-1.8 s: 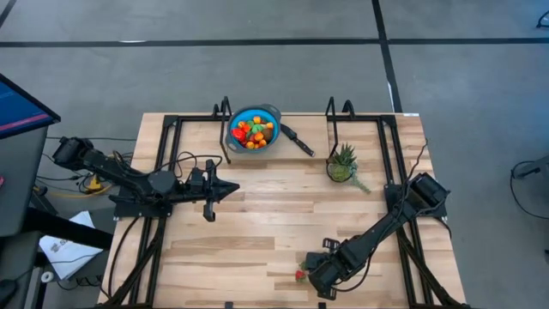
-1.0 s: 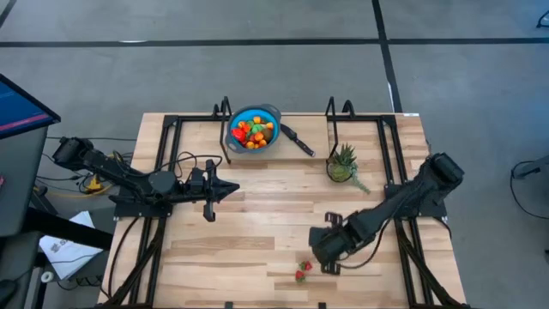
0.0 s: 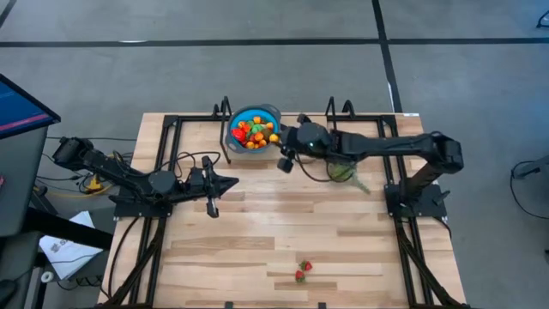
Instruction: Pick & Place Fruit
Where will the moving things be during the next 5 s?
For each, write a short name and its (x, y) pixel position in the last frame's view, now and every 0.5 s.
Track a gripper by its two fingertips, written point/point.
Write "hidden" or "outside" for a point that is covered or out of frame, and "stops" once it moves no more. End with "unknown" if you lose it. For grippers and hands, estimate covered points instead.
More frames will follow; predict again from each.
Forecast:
small orange fruit: (274, 137) (261, 137) (253, 134) stops
robot's right gripper: (273, 142)/(275, 137) (262, 122)/(264, 118) (257, 125)/(261, 117) (264, 124)/(269, 114) (284, 162)/(285, 159) (299, 198)/(299, 198) (309, 221)/(309, 221) (312, 239)/(312, 239) stops

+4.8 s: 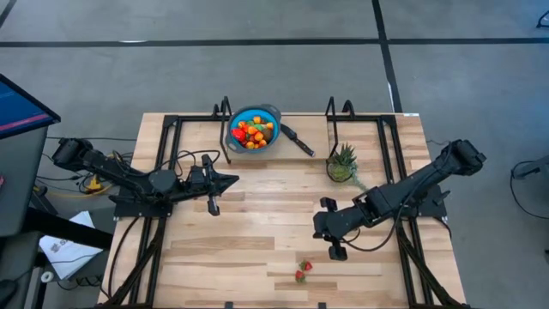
red strawberry: (305, 266) (305, 266) (305, 266) (305, 266) (305, 266) (305, 266) (305, 266) (305, 266) (306, 265) (304, 254) (294, 216)
robot's right gripper: (314, 237)/(314, 237) (314, 237)/(314, 237) (313, 237)/(313, 237) (310, 235)/(310, 233) (313, 246)/(311, 230) (310, 257)/(308, 242) (308, 275)/(305, 260) (307, 274)/(305, 262) (306, 272)/(305, 264) (308, 266)/(306, 258) (293, 219)/(292, 211)

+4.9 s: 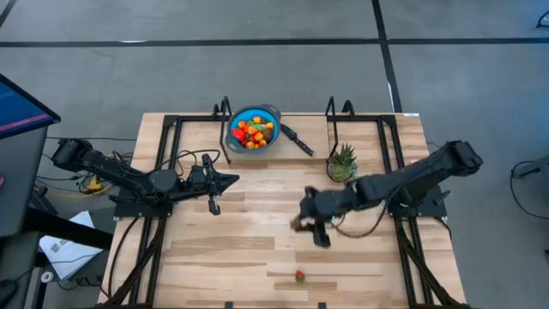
red strawberry: (297, 224) (281, 182) (265, 141) (255, 124) (252, 119) stops
robot's left gripper: (239, 177)/(239, 177) (237, 163)/(237, 163) (234, 148)/(234, 148) (232, 145)/(232, 145) stops
robot's right gripper: (296, 233)/(295, 226) (276, 168)/(277, 161) (264, 133)/(267, 128) (251, 123)/(255, 117) (249, 115)/(255, 106) (257, 127)/(260, 120) (259, 154)/(259, 154) (257, 178)/(257, 178) (270, 207)/(270, 207) (289, 245)/(289, 245) (304, 273)/(304, 273)

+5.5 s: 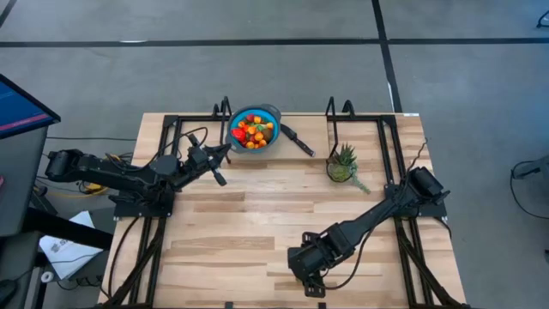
robot's right gripper: (303, 281)/(303, 264) (303, 279)/(301, 260) (303, 281)/(298, 262) (303, 283)/(298, 265) (302, 285)/(297, 267) (301, 281)/(297, 269) (299, 278)/(298, 270) (300, 278)/(299, 271) (290, 265)/(289, 257) (276, 217)/(275, 210) (269, 151)/(269, 145)

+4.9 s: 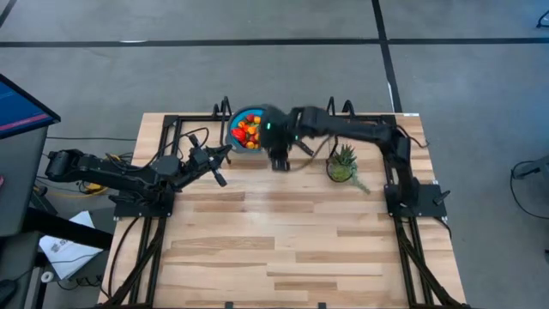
robot's left gripper: (232, 145)/(232, 145) (232, 145)/(232, 145) (232, 145)/(232, 145) (232, 145)/(232, 145) (234, 149)/(234, 149) (241, 169)/(241, 169) (232, 172)/(232, 172) (232, 174)/(232, 174) (228, 170)/(228, 170) (221, 167)/(221, 167) (210, 161)/(210, 161)
robot's right gripper: (269, 160)/(269, 153) (265, 120)/(266, 113) (263, 123)/(266, 109) (273, 131)/(273, 130) (266, 139)/(266, 139) (266, 144)/(266, 144) (268, 168)/(268, 168) (292, 164)/(292, 164) (313, 161)/(313, 161) (325, 160)/(325, 160) (333, 161)/(333, 161)

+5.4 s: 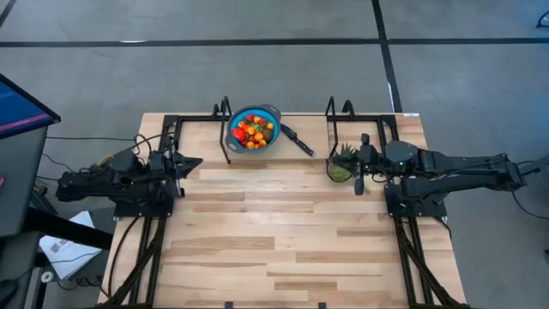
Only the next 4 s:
robot's left gripper: (204, 160)/(204, 160) (197, 157)/(197, 157) (209, 164)/(209, 164) (215, 175)/(215, 176) (216, 183)/(216, 183) stops
robot's right gripper: (333, 161)/(333, 161) (335, 161)/(335, 161) (337, 160)/(337, 160) (343, 161)/(343, 161) (358, 158)/(358, 158) (366, 159)/(366, 159) (357, 160)/(357, 160) (346, 170)/(346, 170) (344, 182)/(344, 182)

